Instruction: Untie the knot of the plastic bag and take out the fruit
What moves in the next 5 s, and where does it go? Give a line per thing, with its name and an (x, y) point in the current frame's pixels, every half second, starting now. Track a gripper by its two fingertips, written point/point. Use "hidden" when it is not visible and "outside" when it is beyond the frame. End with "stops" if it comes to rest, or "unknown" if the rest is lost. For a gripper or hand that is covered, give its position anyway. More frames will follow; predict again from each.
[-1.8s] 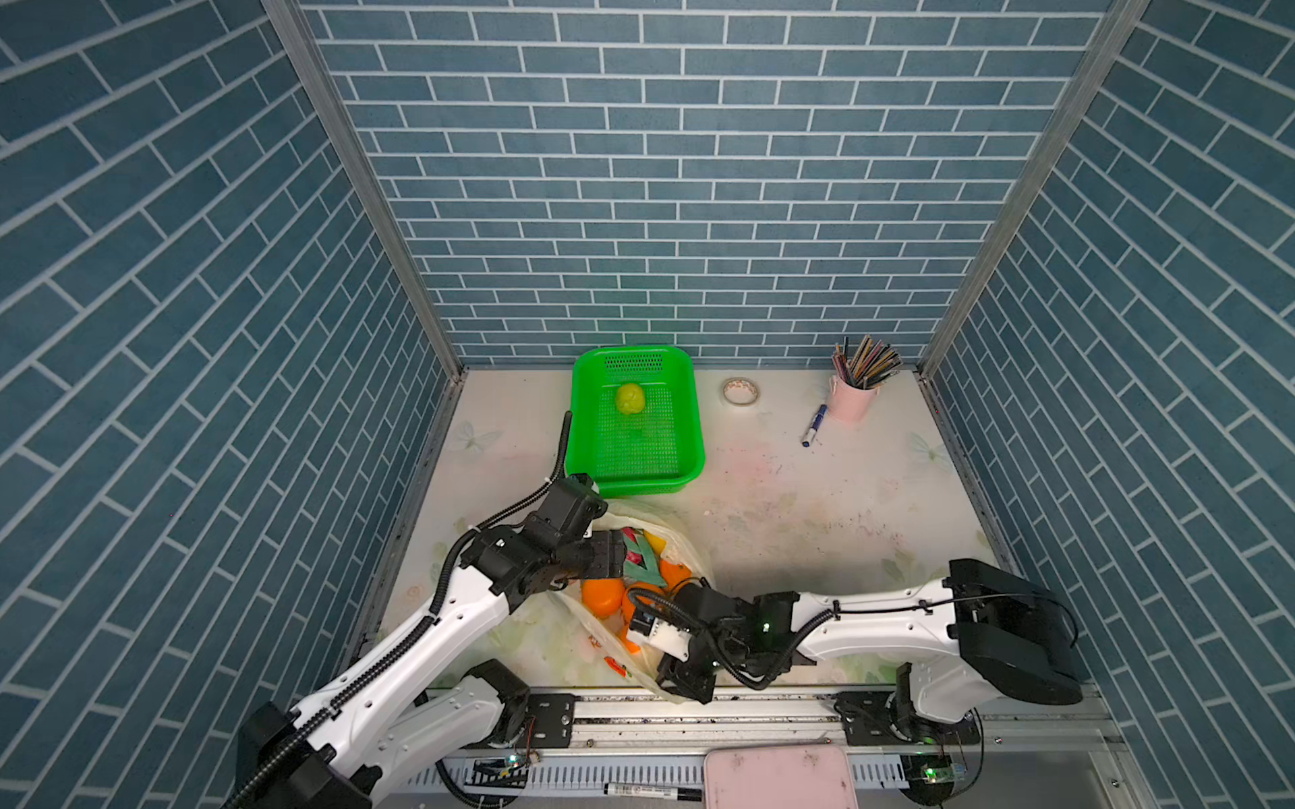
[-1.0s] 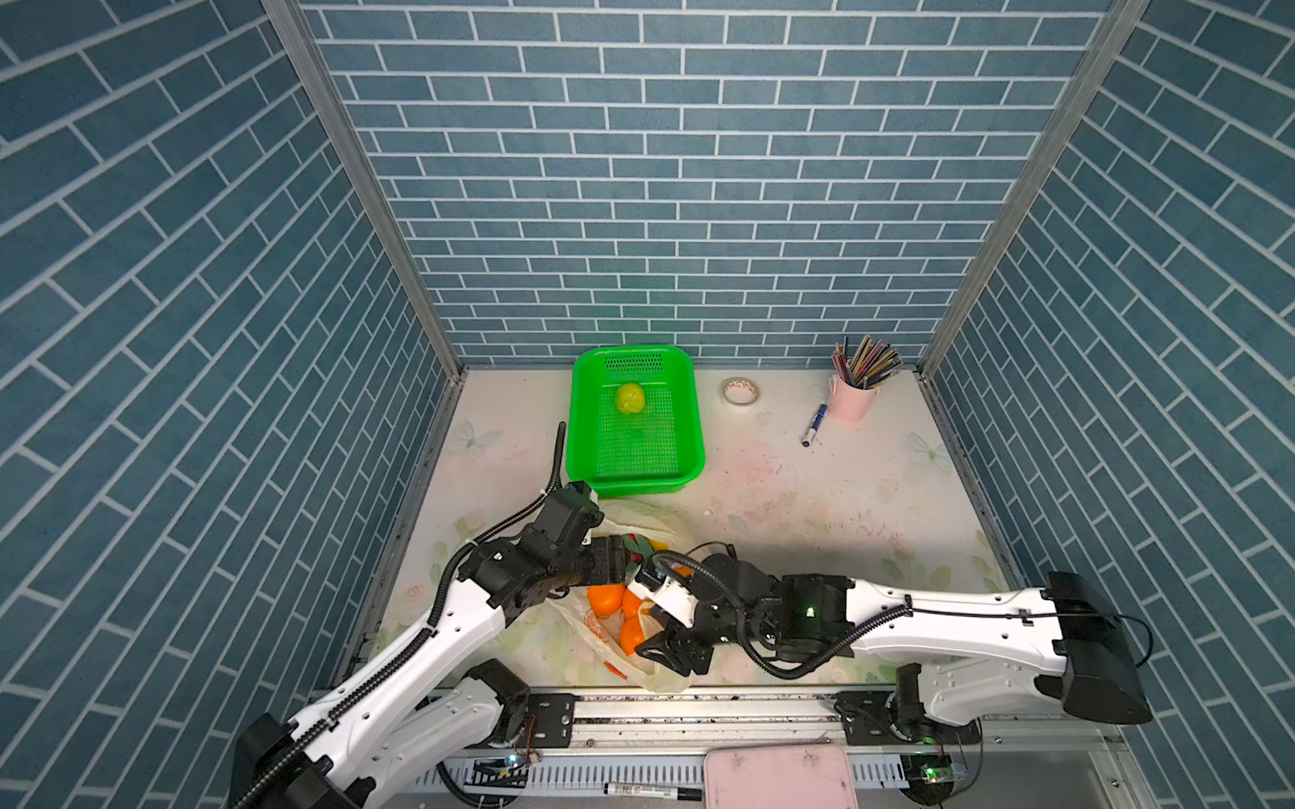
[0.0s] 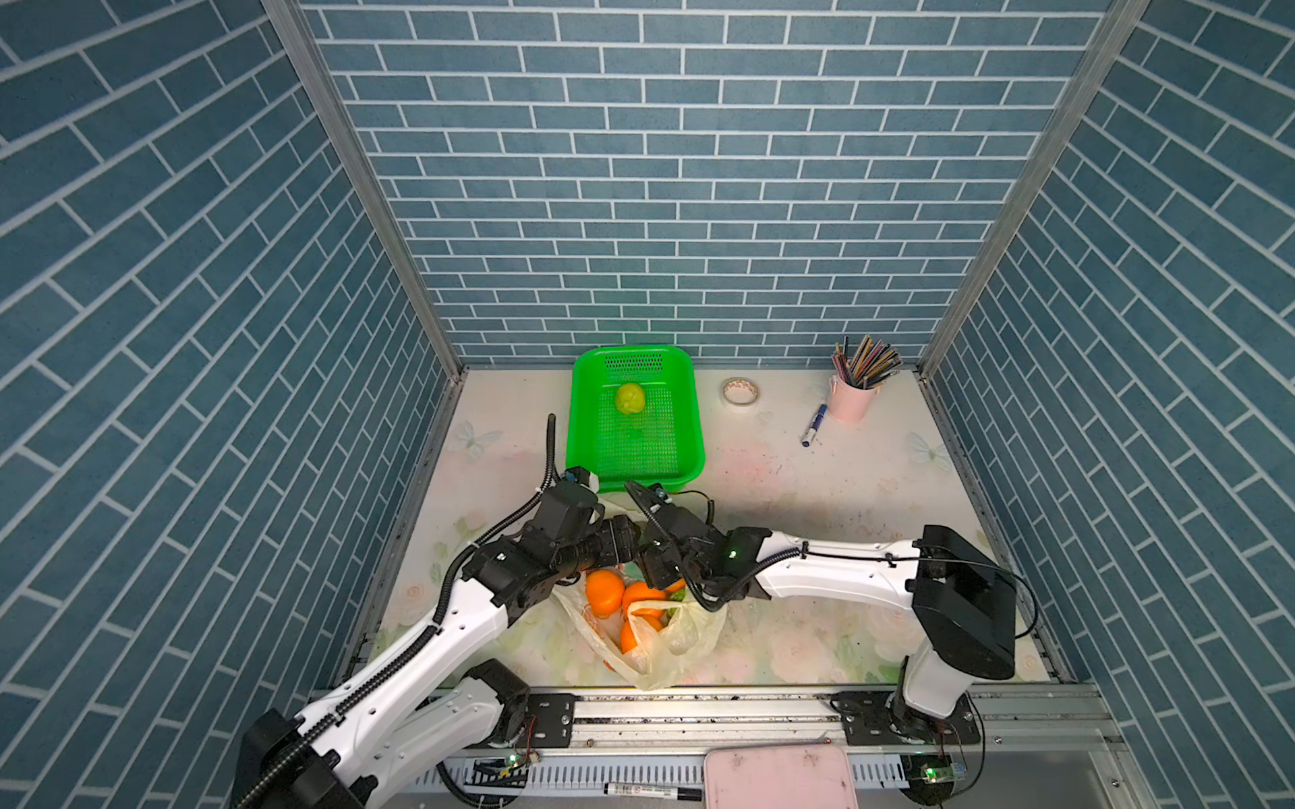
yellow apple: hidden hidden hidden hidden hidden (659, 535) (653, 550) (666, 517) (706, 477) (718, 471) (716, 472)
robot's left gripper: (606, 536)/(641, 529) (600, 535)/(635, 531) (598, 538)/(632, 535) (598, 539)/(632, 536) (598, 537)/(633, 534) (604, 515)/(638, 512) (606, 508)/(640, 504) (597, 486)/(633, 485) (620, 461)/(652, 491) (678, 456)/(700, 515) (710, 453)/(724, 501)
robot's right gripper: (634, 559)/(664, 542) (647, 531)/(682, 523) (645, 521)/(683, 521) (643, 528)/(676, 528) (642, 524)/(675, 523) (648, 537)/(677, 527) (641, 560)/(665, 538) (651, 532)/(671, 508) (707, 471)/(724, 458) stops

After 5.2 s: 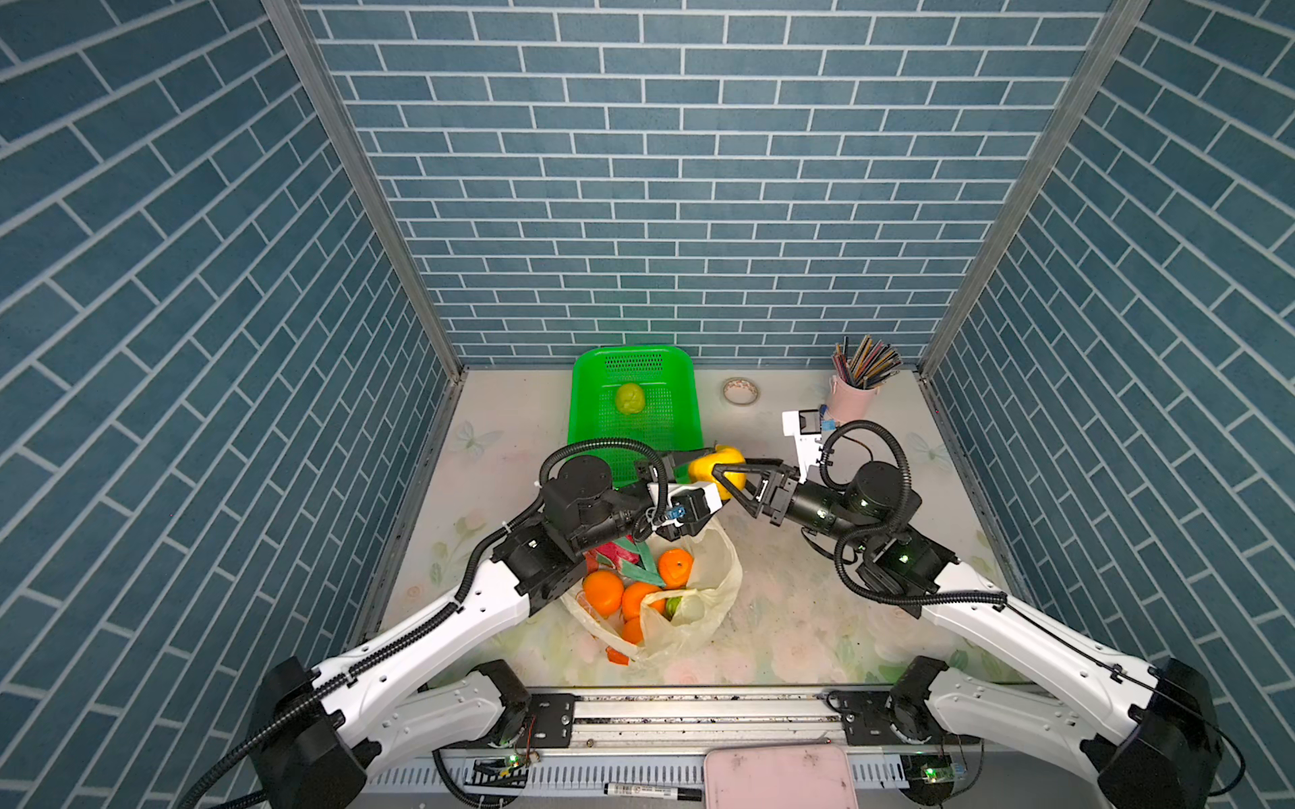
yellow apple: (716, 471) (706, 437) (680, 375) (663, 352) (656, 370) (660, 392) stops
robot's left gripper: (710, 455)/(724, 498) (698, 426)/(716, 466) (661, 357)/(688, 385) (638, 335)/(667, 348) (644, 357)/(669, 359) (650, 389)/(673, 386) (647, 389)/(678, 385) (637, 339)/(673, 335) (603, 366)/(645, 367) (575, 489)/(624, 485) (565, 585)/(613, 576)
robot's right gripper: (715, 469)/(724, 464) (732, 460)/(745, 453) (732, 448)/(758, 438) (713, 445)/(743, 433) (712, 446)/(742, 435) (715, 450)/(744, 438) (718, 450)/(748, 438) (721, 451)/(750, 440) (720, 462)/(748, 451) (696, 484)/(721, 470) (655, 548)/(678, 523)

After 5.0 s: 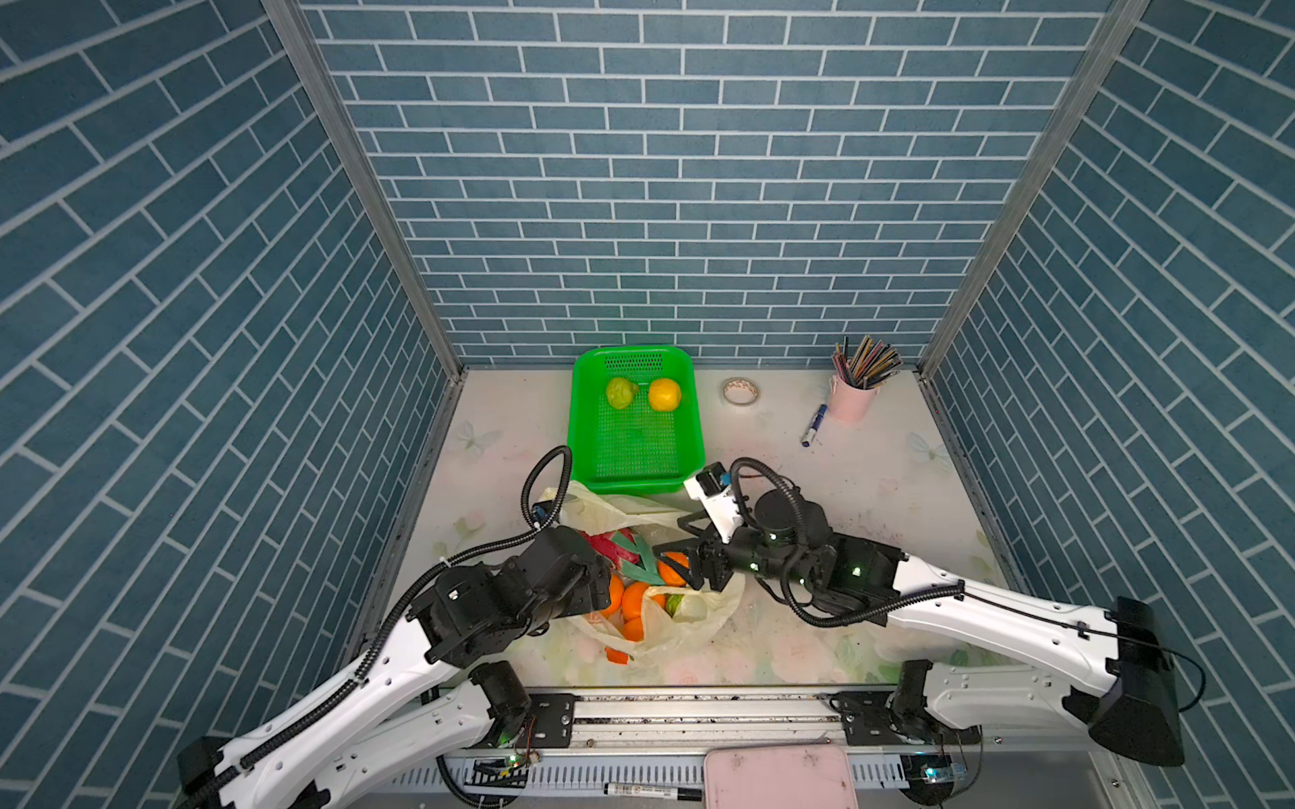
robot's left gripper: (565, 585)/(613, 576) (580, 624)/(610, 620) (585, 616)/(619, 612) (589, 605)/(626, 600) (580, 587)/(619, 580) (557, 563)/(599, 552) (558, 562)/(601, 554) (550, 561)/(594, 552) (547, 562)/(590, 552) (555, 550)/(597, 541) (556, 538)/(599, 529)
robot's right gripper: (655, 548)/(678, 523) (660, 624)/(680, 600) (701, 669)/(719, 644) (692, 651)/(719, 615) (650, 602)/(676, 570) (630, 592)/(660, 563) (603, 558)/(640, 530) (592, 552)/(626, 526) (599, 558)/(630, 532) (617, 567)/(646, 539) (623, 578)/(648, 546)

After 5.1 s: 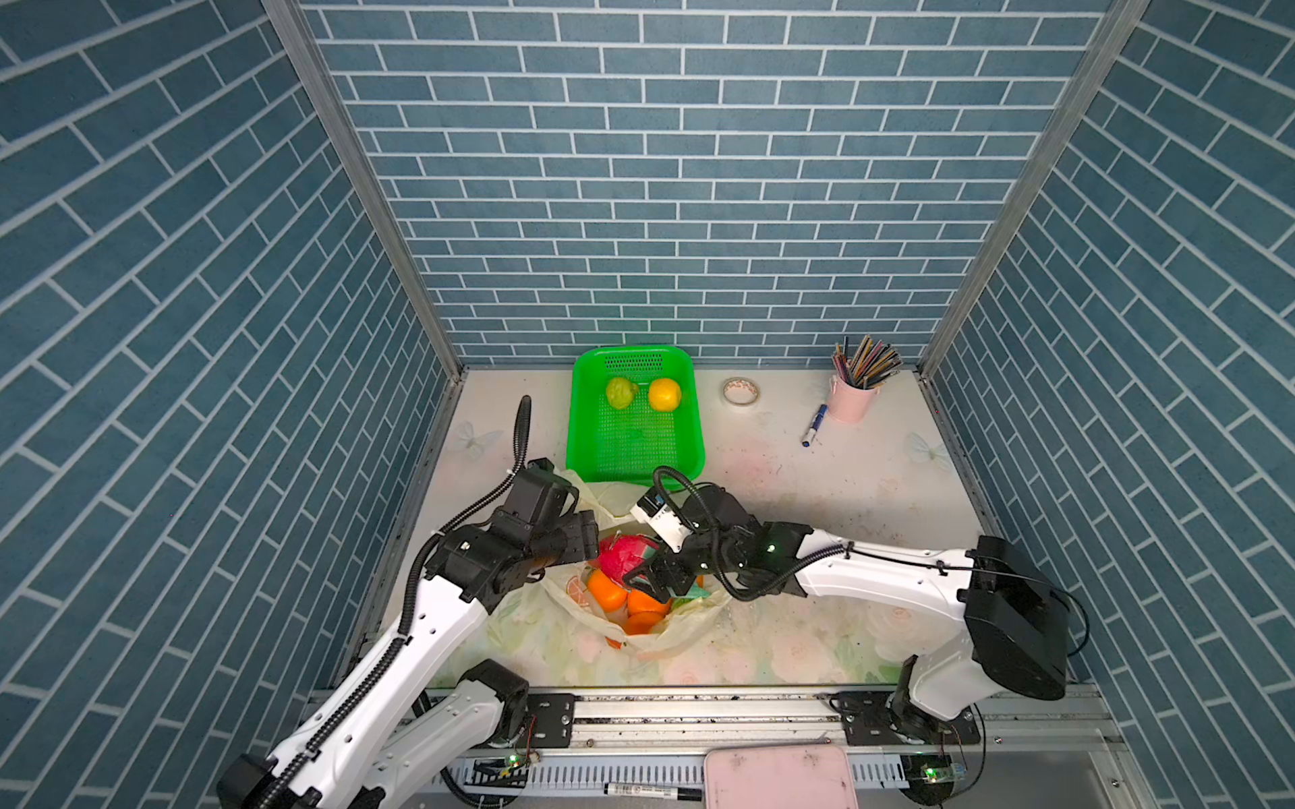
pink dragon fruit: (635, 560) (639, 536) (645, 502) (656, 461) (645, 463) (647, 456) (648, 447) (640, 422) (633, 409) (627, 395) (623, 387)
robot's left gripper: (556, 536)/(599, 528) (555, 533)/(597, 524) (562, 509)/(604, 500) (584, 473)/(614, 473) (614, 451)/(640, 456) (636, 450)/(659, 456) (638, 445)/(659, 450) (621, 408)/(647, 407) (591, 384)/(617, 369) stops
robot's right gripper: (625, 579)/(649, 546) (632, 569)/(654, 534) (638, 522)/(661, 489) (644, 483)/(670, 452) (636, 487)/(658, 452) (636, 481)/(658, 446) (637, 477)/(662, 441) (649, 469)/(679, 431) (654, 493)/(686, 458) (645, 527)/(673, 501) (662, 584)/(674, 568)

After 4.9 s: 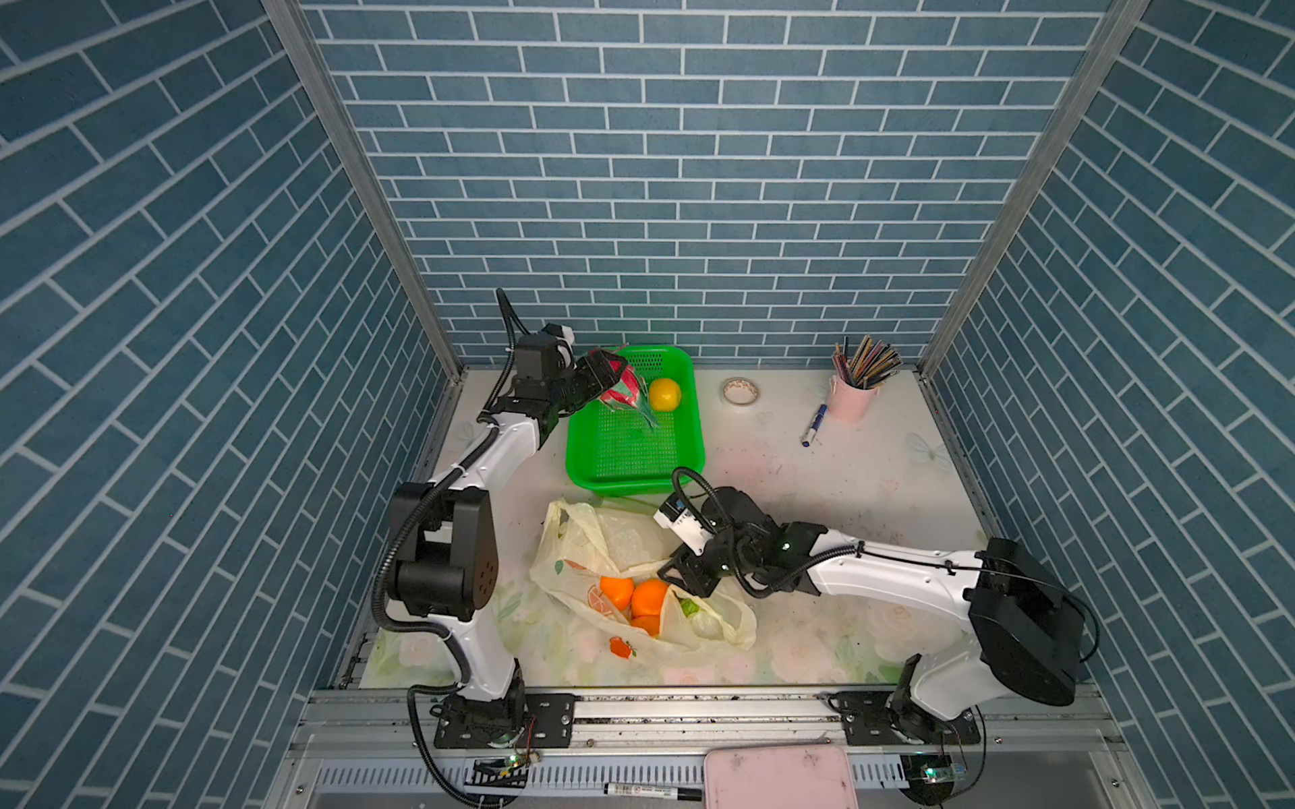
pink dragon fruit: (621, 384) (629, 398) (637, 412) stops
robot's left gripper: (598, 377)/(621, 360) (611, 397)/(634, 380) (623, 416)/(647, 399) (624, 418)/(650, 400) (609, 400)/(638, 382) (592, 379)/(628, 365) (589, 453)/(632, 444) (609, 554)/(655, 549) (594, 607)/(640, 598) (590, 620)/(627, 609) (579, 618)/(613, 606)
robot's right gripper: (659, 576)/(670, 560) (658, 582)/(684, 549) (661, 538)/(694, 503) (662, 528)/(696, 493) (672, 517)/(708, 481) (681, 515)/(715, 486) (684, 550)/(708, 527) (676, 613)/(693, 594) (665, 679)/(676, 657) (641, 653)/(658, 618) (620, 617)/(640, 593)

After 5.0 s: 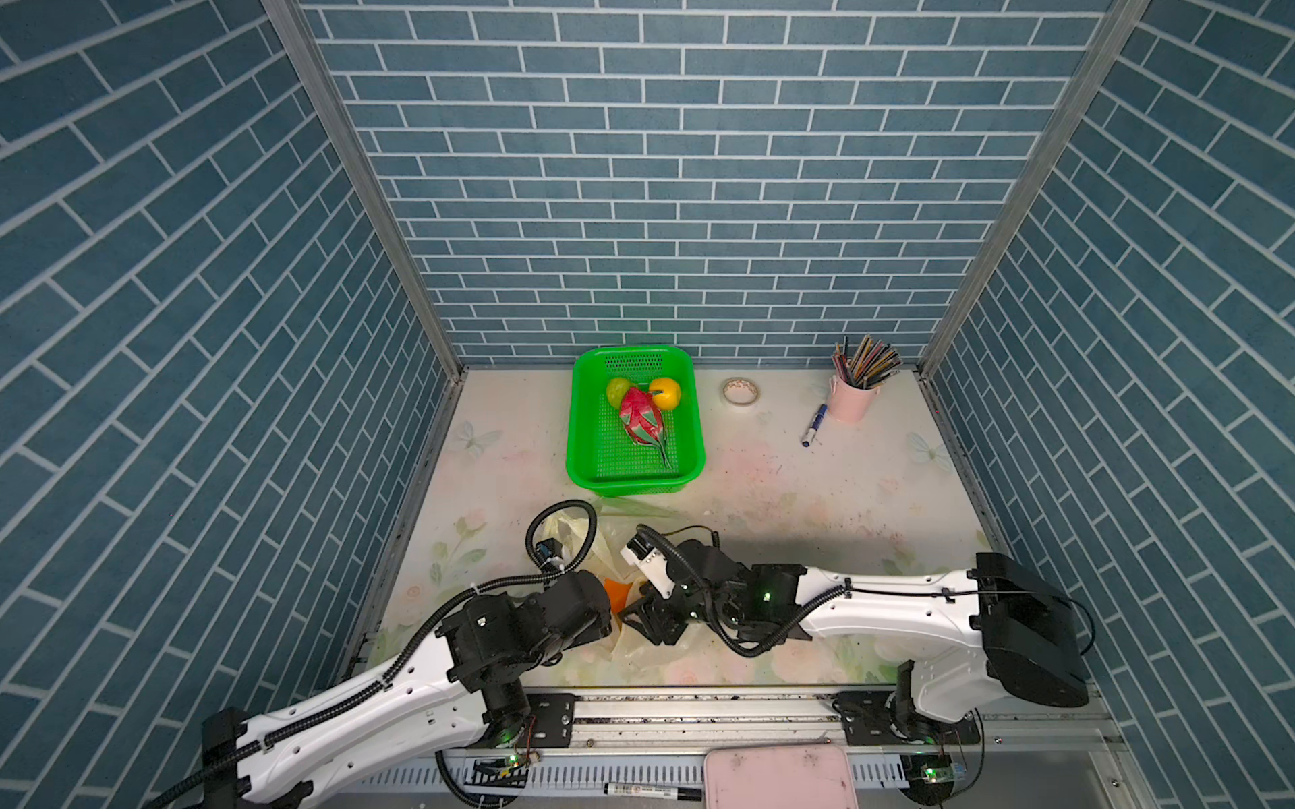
large orange: (615, 597) (617, 593) (617, 591) (617, 594) (615, 589) (613, 582) (614, 575) (620, 569) (639, 569) (665, 545) (698, 491)
robot's left gripper: (579, 618)/(613, 606) (575, 595)/(609, 583) (568, 581)/(602, 569) (567, 602)/(598, 591) (586, 601)/(593, 598) (589, 599)/(589, 599) (589, 598)/(589, 598) (588, 598)/(588, 598) (580, 585)/(601, 578) (585, 547)/(609, 539) (617, 488)/(651, 490)
robot's right gripper: (620, 617)/(640, 593) (662, 611)/(681, 578) (621, 613)/(635, 593) (616, 616)/(632, 596) (613, 595)/(638, 568) (597, 592)/(628, 561) (600, 588)/(623, 564) (604, 575)/(624, 555) (624, 588)/(643, 566) (638, 568)/(655, 544) (678, 489)/(691, 479)

